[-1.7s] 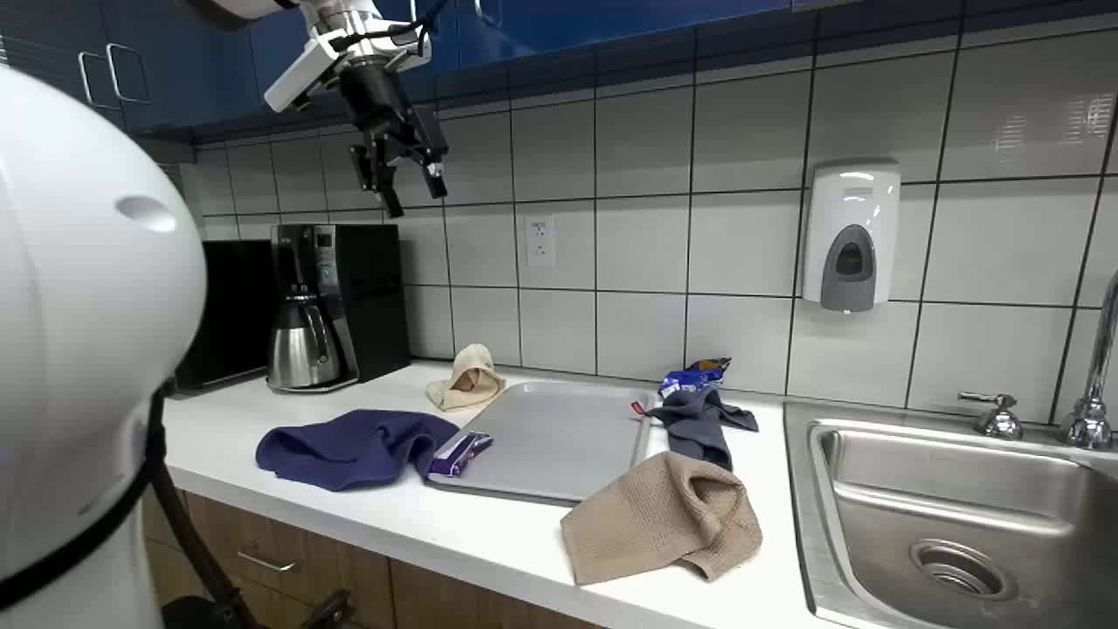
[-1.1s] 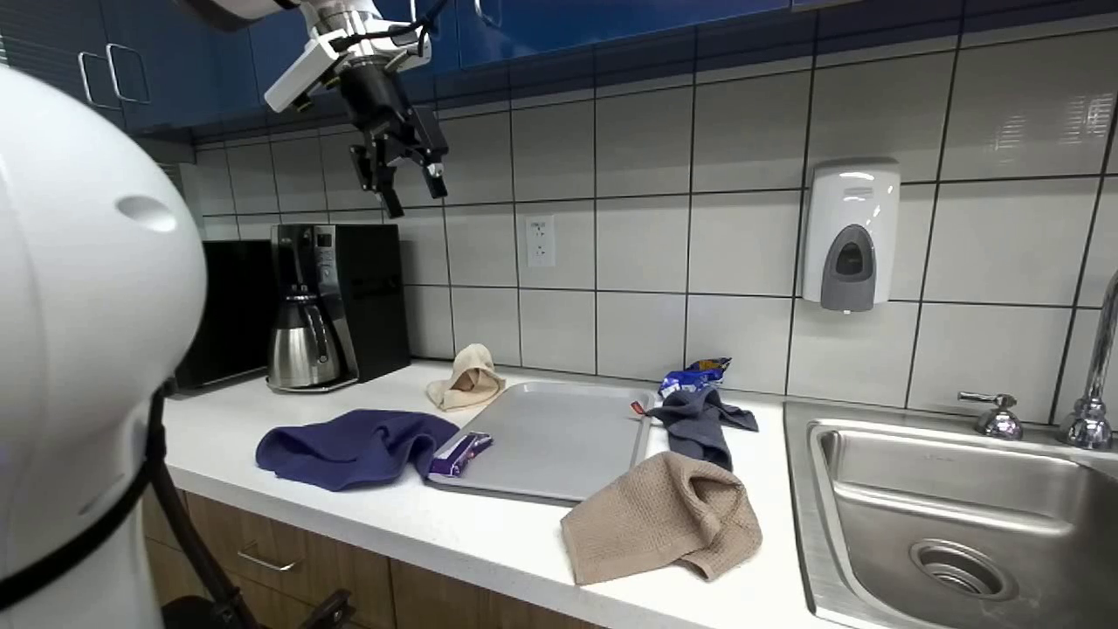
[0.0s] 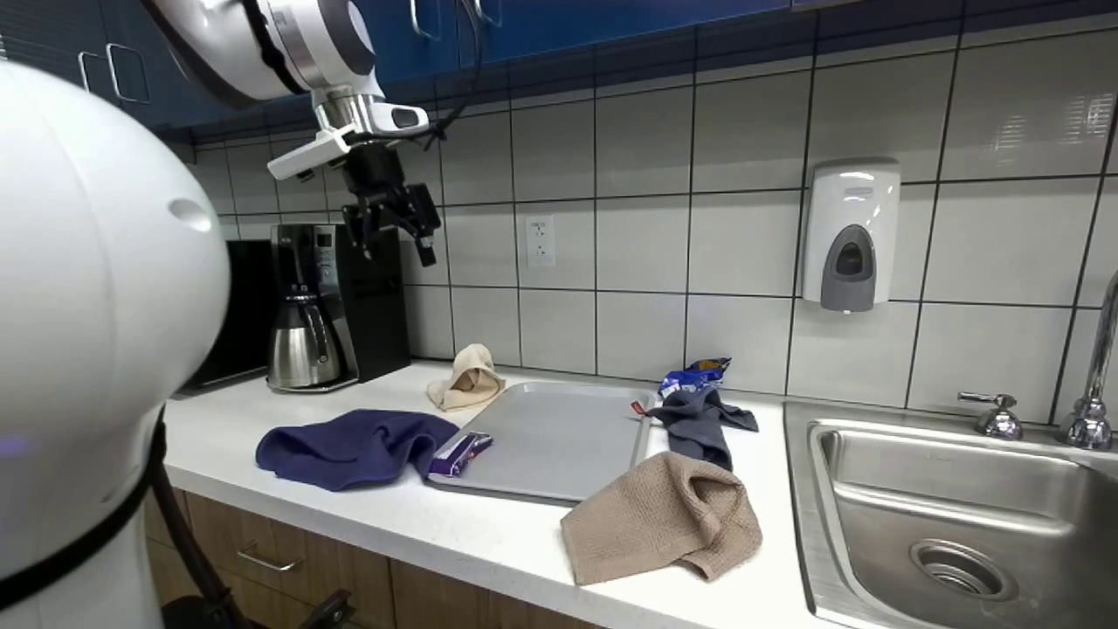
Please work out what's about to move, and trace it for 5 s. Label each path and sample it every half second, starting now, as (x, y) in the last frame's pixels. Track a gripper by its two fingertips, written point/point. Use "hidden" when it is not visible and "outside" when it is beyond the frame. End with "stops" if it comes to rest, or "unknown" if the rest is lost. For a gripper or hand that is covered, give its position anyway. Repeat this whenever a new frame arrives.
purple towel: (356, 449) (356, 449) (356, 449) (356, 449) (356, 449) (356, 449) (356, 450) (356, 451) (356, 448) (357, 442) (371, 420)
gripper: (431, 263)/(386, 272) (425, 300)/(380, 303) (407, 338)/(362, 339) (402, 369)/(357, 368) (404, 396)/(360, 394) (402, 424)/(357, 419) (401, 443)/(356, 440) (401, 450)/(361, 447) (388, 450)/(374, 448) (384, 445)/(380, 445) (384, 404)/(380, 404)

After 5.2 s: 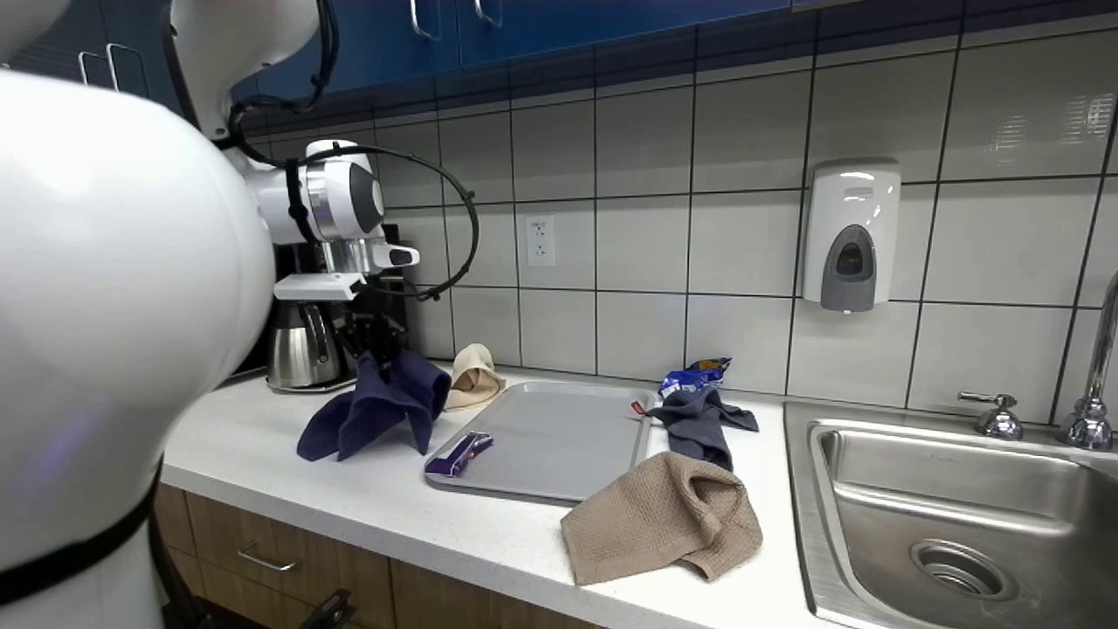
purple towel: (379, 407) (405, 381) (431, 355) (471, 341) (514, 341) (522, 368) (530, 393) (537, 417) (548, 423) (555, 446) (555, 459)
gripper: (384, 382)/(380, 382) (398, 349)/(394, 348) (430, 320)/(426, 320) (470, 303)/(466, 303) (511, 305)/(507, 305) (524, 335)/(520, 335) (533, 368)/(530, 368) (542, 391)/(539, 391) (554, 390)/(551, 390) (567, 386)/(555, 387) (566, 363)/(535, 368)

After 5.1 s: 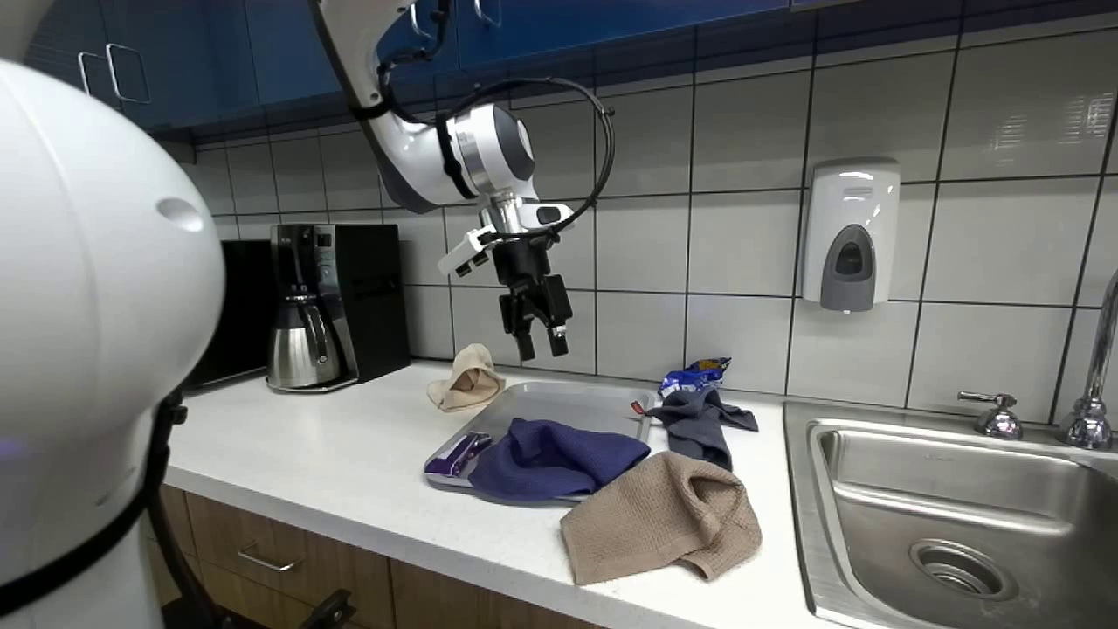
gripper: (562, 355)/(529, 360) (547, 309)/(514, 319) (548, 284)/(514, 298) (559, 280)/(522, 295) (558, 281)/(522, 295) (611, 287)/(565, 298) (654, 312)/(593, 323) (685, 343)/(609, 353) (720, 375)/(636, 385) (728, 396)/(648, 409) (727, 433)/(653, 448)

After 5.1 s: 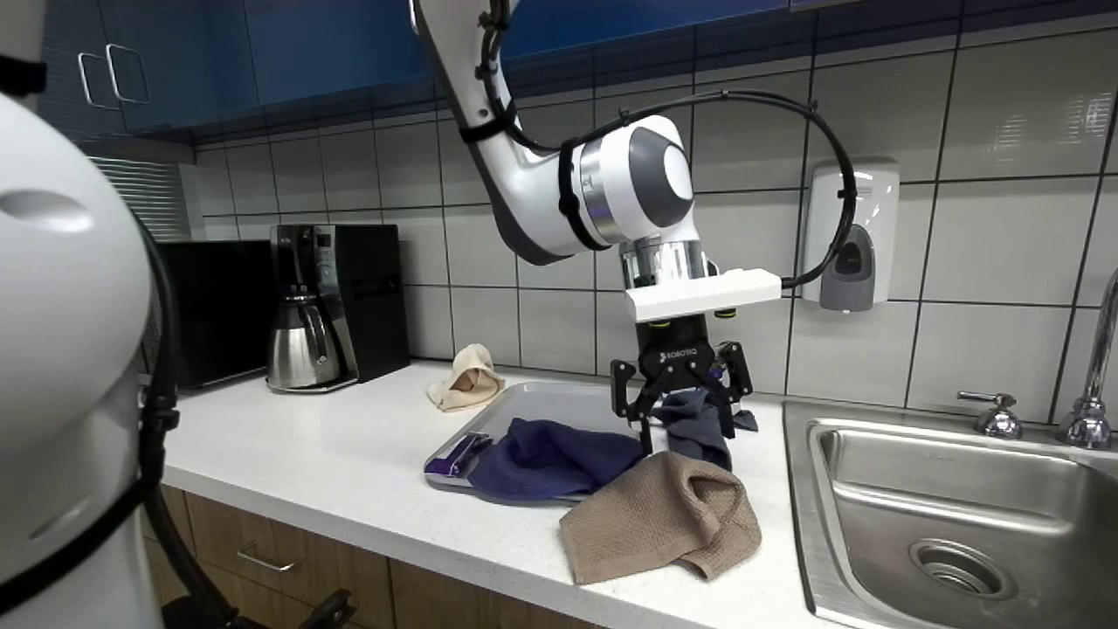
brown towel: (662, 521) (662, 521) (663, 524) (671, 525) (680, 522) (687, 508) (687, 477) (673, 440) (652, 402) (628, 371) (604, 358)
gripper: (726, 438)/(653, 454) (720, 474)/(650, 490) (719, 502)/(649, 518) (713, 518)/(669, 528) (708, 521)/(696, 524) (716, 508)/(703, 511) (718, 465)/(706, 468) (705, 420)/(693, 422) (678, 376)/(666, 378) (656, 344)/(644, 346) (627, 331)/(616, 333)

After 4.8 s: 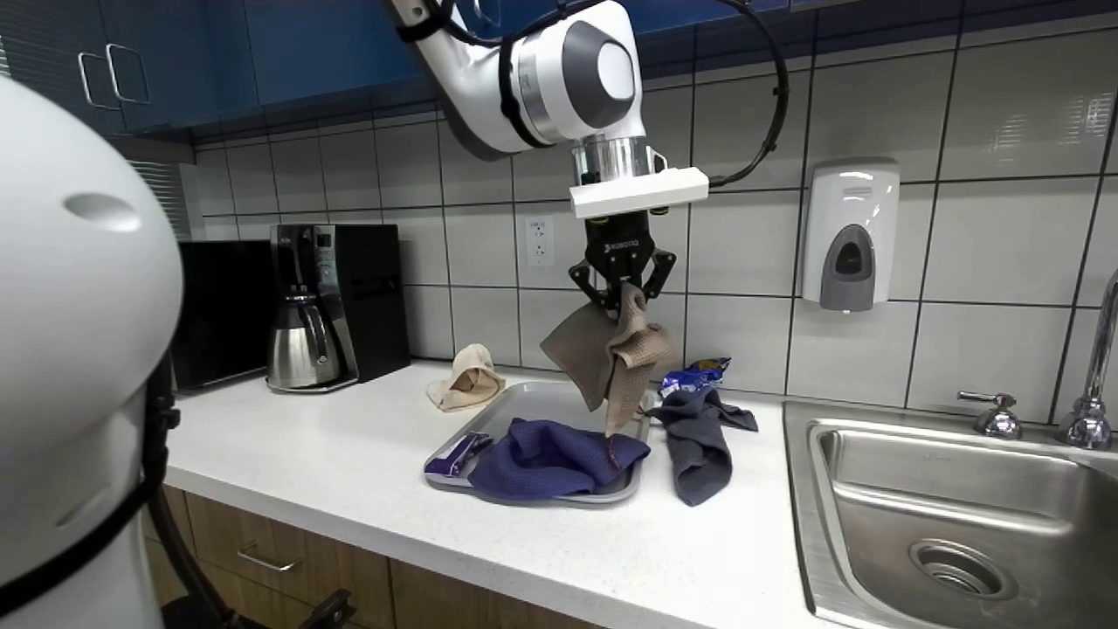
brown towel: (611, 358) (594, 358) (584, 367) (575, 380) (567, 393) (563, 405) (561, 414) stops
gripper: (637, 334)/(626, 336) (616, 335)/(606, 337) (608, 346)/(598, 348) (596, 360)/(586, 362) (587, 374)/(578, 376) (582, 392)/(573, 393) (575, 415)/(566, 416) (582, 420)/(552, 424) (599, 393)/(542, 401) (602, 380)/(543, 386) (601, 382)/(542, 388)

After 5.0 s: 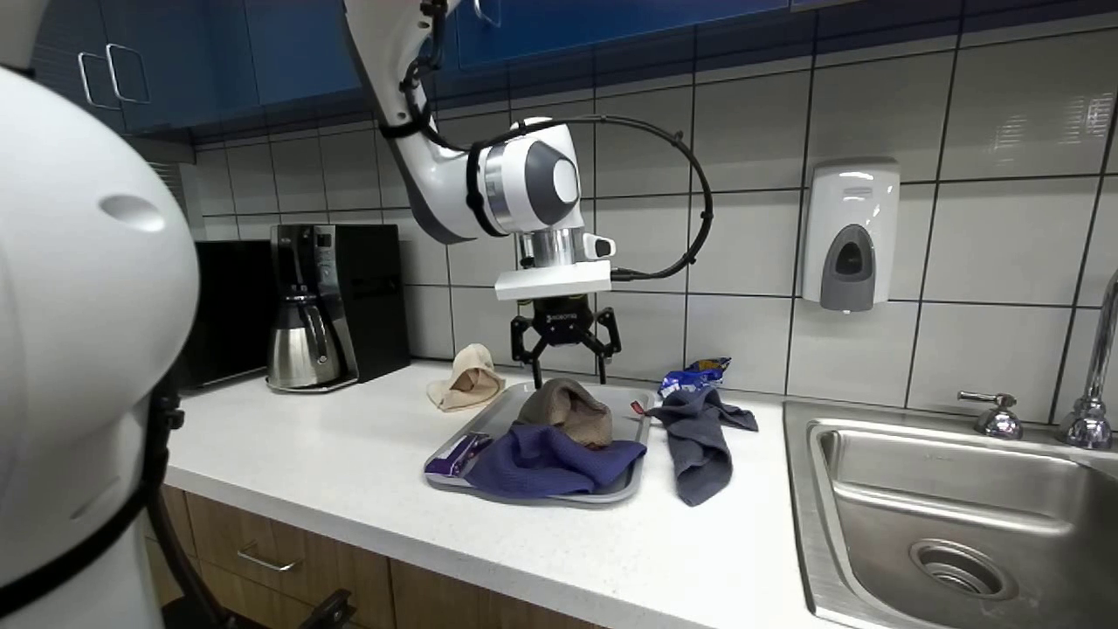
gripper: (601, 382)/(542, 388) (616, 379)/(557, 384) (654, 375)/(595, 377) (685, 378)/(628, 379) (712, 381)/(657, 382) (722, 388)/(669, 389) (725, 402)/(674, 402) (726, 414)/(675, 415) (716, 420)/(685, 420) (705, 421)/(700, 421) (720, 413)/(714, 413)

